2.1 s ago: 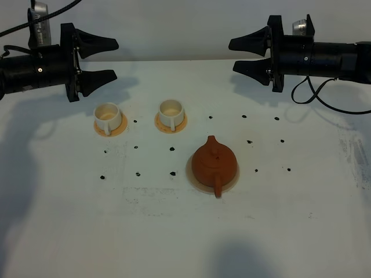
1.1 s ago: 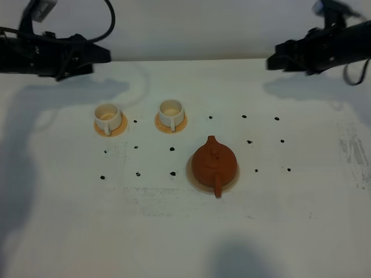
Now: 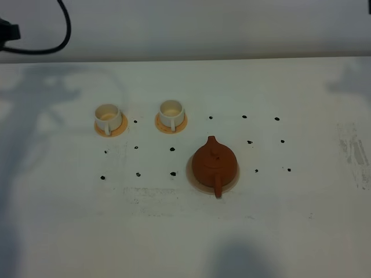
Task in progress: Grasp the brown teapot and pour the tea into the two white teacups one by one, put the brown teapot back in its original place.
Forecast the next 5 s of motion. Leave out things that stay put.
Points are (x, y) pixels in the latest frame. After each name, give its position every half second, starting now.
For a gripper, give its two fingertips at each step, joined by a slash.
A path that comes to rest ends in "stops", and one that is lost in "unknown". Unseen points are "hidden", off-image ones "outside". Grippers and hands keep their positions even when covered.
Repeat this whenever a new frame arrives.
left gripper: (19, 30)/(13, 34) (2, 71)/(0, 66) (11, 93)/(3, 81) (37, 95)/(22, 80) (36, 101)/(28, 79) (8, 100)/(9, 67) outside outside outside outside outside
right gripper: (369, 7)/(370, 0) outside outside outside outside outside outside outside outside (362, 154)/(368, 179) (347, 163)/(356, 191)

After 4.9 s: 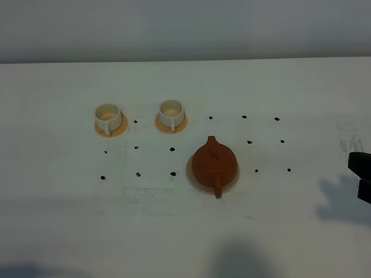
right gripper: (349, 161)/(358, 191) (339, 168)/(349, 191) (317, 184)/(337, 199) (267, 176)/(287, 188) (216, 168)/(236, 177) (207, 172)/(226, 176) (215, 176)/(231, 175) (218, 179)/(234, 177) (215, 177)/(231, 176) (214, 180)/(230, 178) (212, 182)/(228, 180)

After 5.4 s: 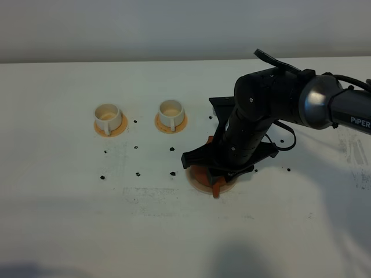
right gripper: (211, 184)/(227, 181) (211, 184)/(227, 182) (211, 184)/(227, 182) (212, 184)/(228, 182) (211, 185)/(231, 182) (209, 185)/(231, 181) (207, 184)/(229, 180) (206, 186)/(228, 182) (205, 189)/(227, 186) (206, 190)/(227, 186) (208, 190)/(229, 186)

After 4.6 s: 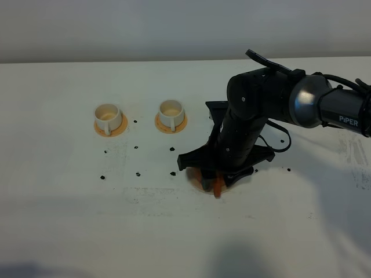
brown teapot: (214, 166) (215, 166) (215, 166) (215, 166) (215, 165) (215, 164) (214, 161) (213, 155) (210, 140) (209, 121) (210, 105)
right gripper: (206, 190)/(228, 186) (209, 190)/(229, 186) (211, 190)/(230, 187) (214, 189)/(232, 187) (219, 189)/(230, 186) (222, 187)/(229, 184) (223, 183)/(230, 180) (223, 176)/(230, 173) (221, 163)/(228, 160) (221, 143)/(228, 140) (223, 126)/(229, 123)

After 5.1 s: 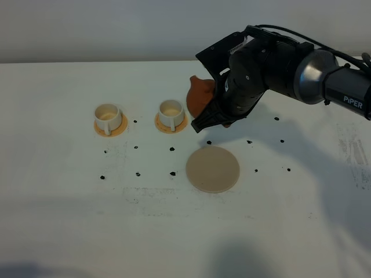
brown teapot: (210, 101) (209, 106) (206, 100) (204, 103) (203, 108) (204, 108) (204, 105) (203, 102) (200, 97) (199, 94) (200, 93)
right gripper: (223, 122)/(229, 119) (225, 125)/(231, 121) (224, 116)/(229, 112) (224, 116)/(229, 112) (225, 117)/(229, 113) (227, 114)/(231, 109) (228, 109)/(231, 104) (226, 104)/(229, 100) (224, 98)/(227, 93) (223, 92)/(225, 88) (224, 90)/(226, 86)

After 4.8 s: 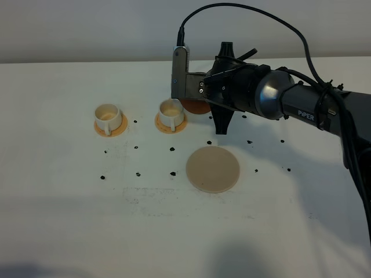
brown teapot: (199, 94) (201, 93) (203, 91) (203, 89) (203, 86) (204, 85) (204, 83) (203, 82) stops
right gripper: (224, 92)/(225, 87) (225, 89)/(226, 84) (226, 87)/(227, 82) (226, 84)/(227, 79) (226, 81)/(226, 77) (226, 79)/(226, 74) (226, 77)/(225, 72) (224, 75)/(223, 71) (221, 75)/(220, 71) stops

